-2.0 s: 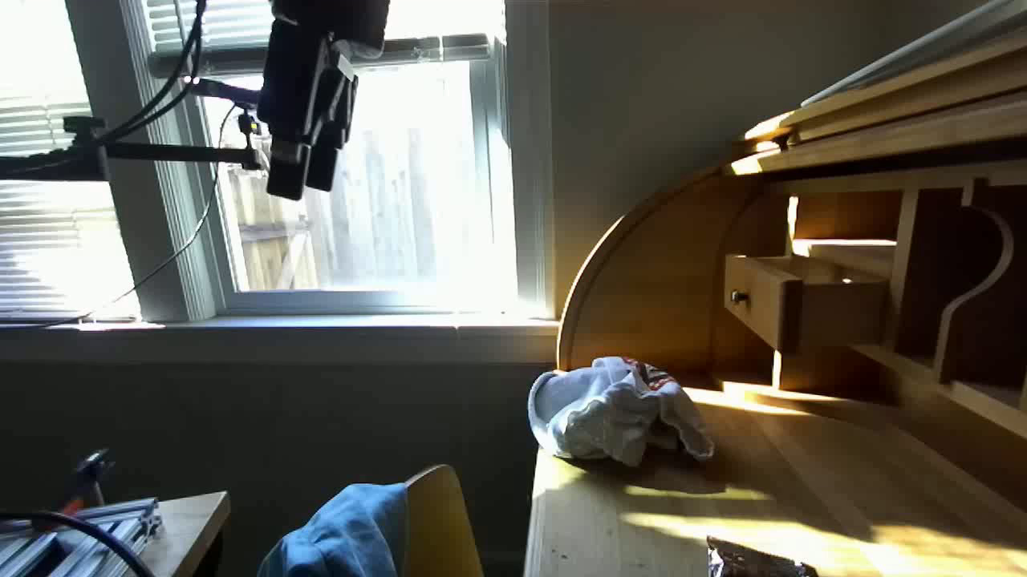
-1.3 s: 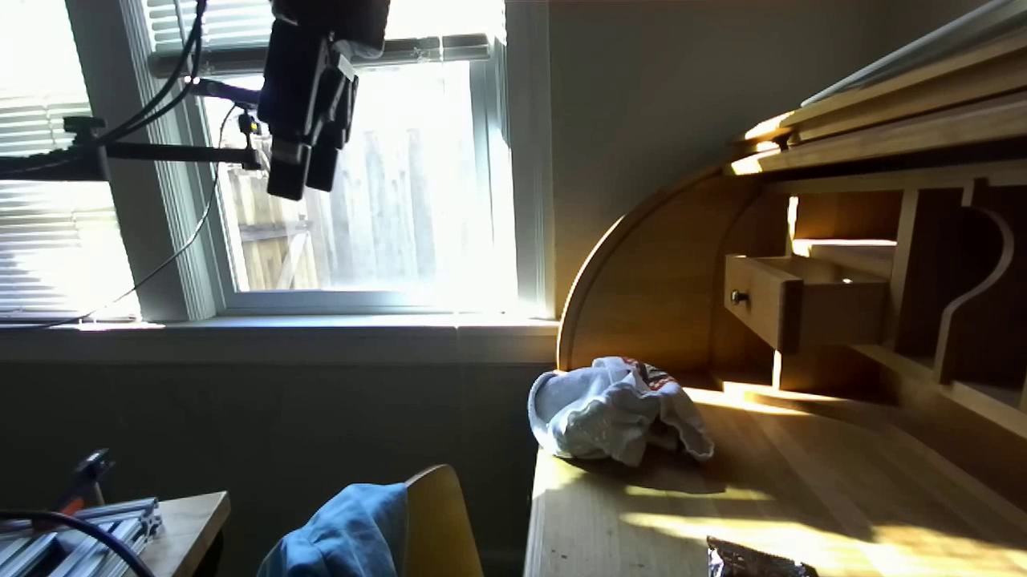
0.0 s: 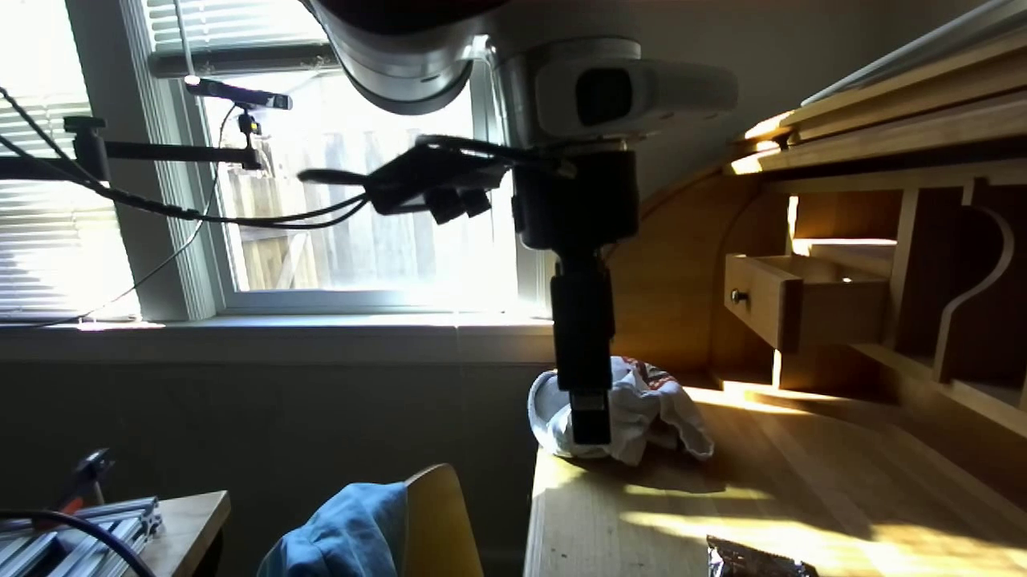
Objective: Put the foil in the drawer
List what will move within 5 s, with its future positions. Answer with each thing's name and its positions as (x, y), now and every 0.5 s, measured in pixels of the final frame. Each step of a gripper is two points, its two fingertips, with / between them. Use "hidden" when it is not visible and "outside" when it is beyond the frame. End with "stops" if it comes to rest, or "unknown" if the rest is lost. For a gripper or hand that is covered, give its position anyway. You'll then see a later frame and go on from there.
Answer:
crumpled aluminum foil: (762, 571) (762, 571) (762, 571) (762, 571) (762, 571) (762, 571) (761, 575) (754, 575) (748, 575) (742, 574) (754, 548)
black robot gripper: (592, 441)/(589, 418) (596, 482)/(592, 453) (685, 551)/(661, 511) outside outside outside outside outside outside outside (762, 575)/(757, 569)

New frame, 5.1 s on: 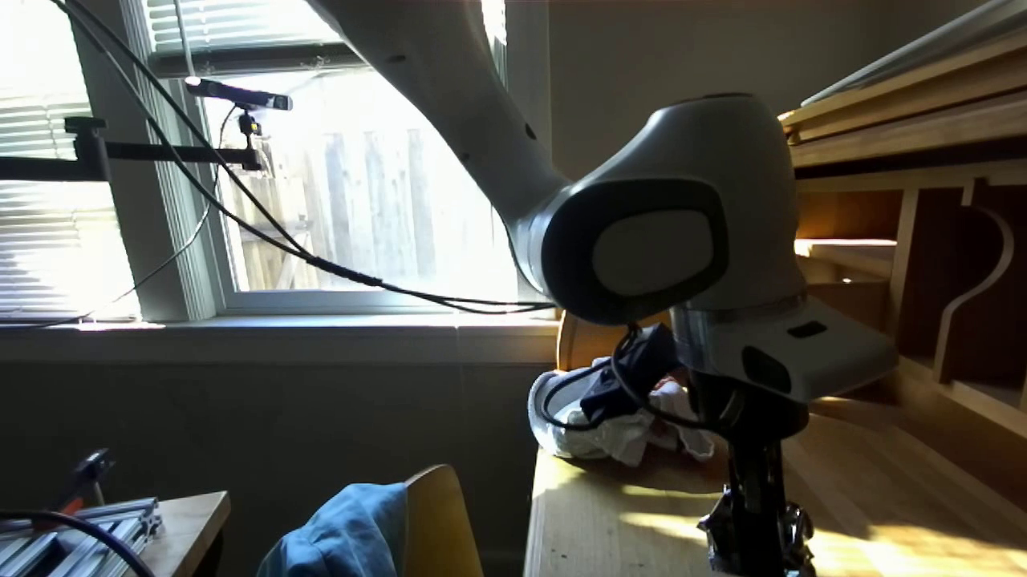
crumpled aluminum foil: (757, 542) (763, 377) (738, 279) (733, 216) (762, 216) (787, 231) (795, 235) (808, 239) (830, 244) (825, 240) hidden
black robot gripper: (762, 575)/(757, 569) (759, 403)/(756, 396) (734, 300)/(731, 296) (729, 235)/(726, 232) (759, 240)/(756, 236) (785, 259)/(782, 254) (796, 260)/(792, 255) (813, 263)/(806, 258) (839, 268)/(829, 262) (816, 257)/(791, 249) (795, 245)/(768, 242)

